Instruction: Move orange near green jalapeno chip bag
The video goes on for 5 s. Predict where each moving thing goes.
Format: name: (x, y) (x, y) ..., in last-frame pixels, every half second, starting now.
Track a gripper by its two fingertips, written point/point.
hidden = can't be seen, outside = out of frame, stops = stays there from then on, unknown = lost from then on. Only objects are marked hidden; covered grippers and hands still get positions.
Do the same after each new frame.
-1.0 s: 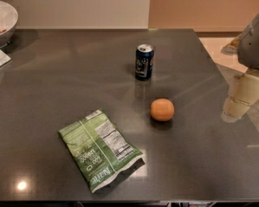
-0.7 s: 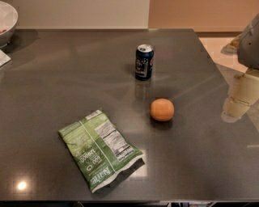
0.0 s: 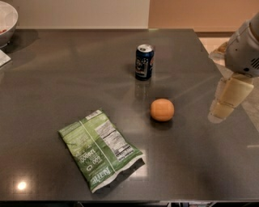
orange: (162, 110) (162, 110) (162, 110) (162, 110) (162, 110) (162, 110) (161, 110) (160, 111) (159, 112) (152, 118) (145, 125)
robot gripper: (214, 120)/(210, 56) (198, 123)/(194, 64) (189, 125)/(185, 70) (182, 127)/(178, 75) (173, 129)/(169, 79) (169, 132)/(165, 83) (165, 131)/(161, 88) (162, 127)/(158, 95) (159, 123)/(155, 101) (153, 131)/(148, 107) (147, 138)/(140, 113)

